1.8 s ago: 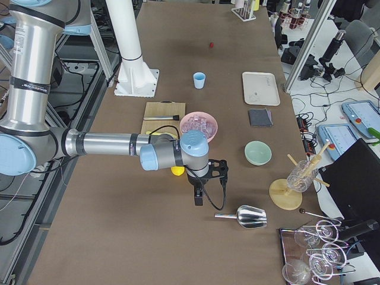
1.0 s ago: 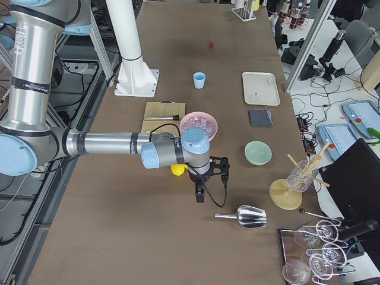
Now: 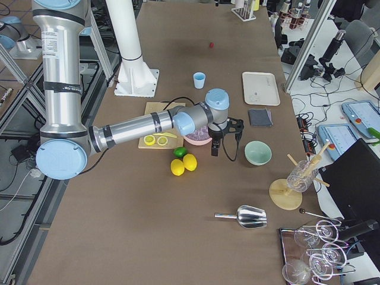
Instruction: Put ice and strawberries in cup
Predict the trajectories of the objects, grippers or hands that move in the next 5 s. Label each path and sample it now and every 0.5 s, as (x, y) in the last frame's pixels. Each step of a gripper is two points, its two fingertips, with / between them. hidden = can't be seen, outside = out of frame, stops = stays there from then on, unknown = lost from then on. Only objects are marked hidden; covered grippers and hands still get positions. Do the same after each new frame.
clear ice cube: (201, 126) (201, 126) (201, 126) (201, 126) (201, 126) (201, 126) (201, 126) (204, 118) (208, 107) (205, 92) (201, 75)
robot's right gripper: (218, 139)/(215, 155) (212, 123)/(207, 136) (206, 121)/(202, 132) (205, 116)/(201, 126) (202, 118)/(200, 125) (202, 120)/(200, 126) (202, 122)/(201, 128) (204, 123)/(203, 126) (209, 108)/(208, 111) (205, 85)/(205, 88) (201, 72)/(201, 74)

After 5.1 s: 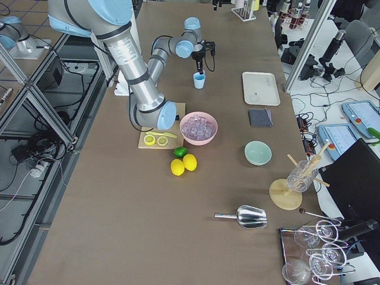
robot's right gripper: (201, 71)/(201, 74) (199, 70)/(199, 73) (200, 66)/(200, 72) (201, 73)/(200, 83) (203, 89)/(203, 99) (204, 105)/(205, 118) (203, 118)/(204, 131) (204, 124)/(202, 136) (204, 126)/(201, 137) (201, 126)/(199, 137) (199, 130)/(198, 137)

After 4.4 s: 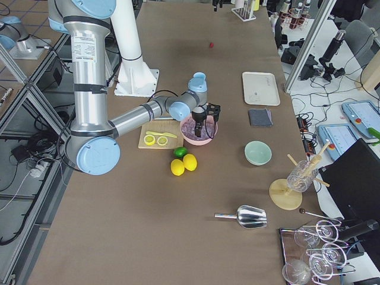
clear ice cube: (197, 137) (197, 137) (199, 133) (200, 127) (202, 122) (203, 106) (204, 89) (205, 75) hidden hidden hidden
robot's right gripper: (201, 126)/(199, 137) (200, 128)/(198, 138) (199, 129)/(198, 136) (199, 124)/(198, 131) (203, 115)/(202, 122) (208, 94)/(207, 100) (206, 77)/(206, 83) (205, 69)/(205, 75) (200, 69)/(200, 74) (201, 65)/(201, 75) (203, 74)/(203, 84)

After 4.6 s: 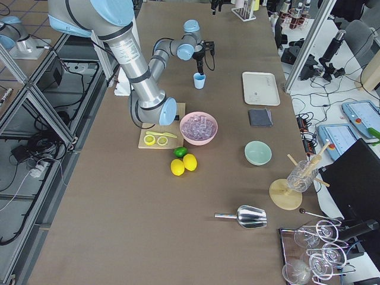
robot's left gripper: (219, 12)/(213, 15) (219, 12)/(213, 15) (221, 11)/(215, 14) (220, 11)/(216, 14) (219, 11)/(216, 14) (218, 19)/(216, 23) (215, 31)/(213, 36) (214, 38)/(212, 44) (214, 39)/(212, 45) (212, 41)/(210, 46) (211, 43)/(210, 47)
robot's right gripper: (201, 65)/(202, 75) (205, 80)/(204, 90) (214, 105)/(217, 117) (214, 142)/(219, 157) (196, 181)/(200, 200) (191, 191)/(193, 213) stops

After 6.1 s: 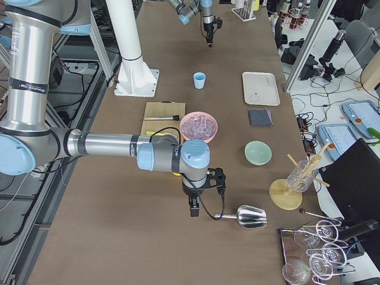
red strawberry: (211, 45) (208, 53) (205, 59) (201, 65) (198, 71) (199, 78) hidden hidden hidden hidden hidden
robot's left gripper: (211, 45)/(210, 47) (211, 50)/(210, 52) (198, 66)/(197, 67) (193, 71)/(192, 72) (198, 71)/(198, 71) (200, 71)/(199, 72) (201, 68)/(200, 70) (213, 54)/(212, 57) (222, 31)/(219, 36) (226, 8)/(222, 12) outside/(216, 4)

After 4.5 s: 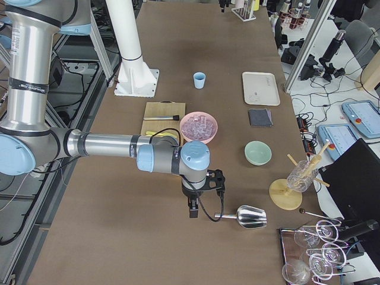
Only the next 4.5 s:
robot's left gripper: (226, 7)/(222, 12) outside/(216, 4) outside outside stops

